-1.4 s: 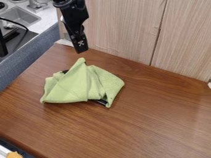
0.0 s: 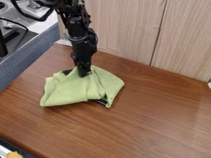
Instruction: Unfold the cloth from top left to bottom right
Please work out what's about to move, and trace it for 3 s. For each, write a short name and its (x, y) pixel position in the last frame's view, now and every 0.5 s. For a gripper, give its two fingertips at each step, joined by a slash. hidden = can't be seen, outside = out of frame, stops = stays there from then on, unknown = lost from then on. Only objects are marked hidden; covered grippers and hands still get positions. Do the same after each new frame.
light green cloth: (81, 86) (82, 85) (89, 94) (92, 104) (92, 108) stops
flat black object: (80, 87) (80, 86) (87, 94) (91, 99) stops
black robot gripper: (84, 76)/(84, 72) (86, 68)/(87, 64) (96, 91)/(100, 85) (98, 128)/(107, 118) (100, 148)/(109, 137) (100, 151)/(110, 143) (100, 147)/(109, 145)

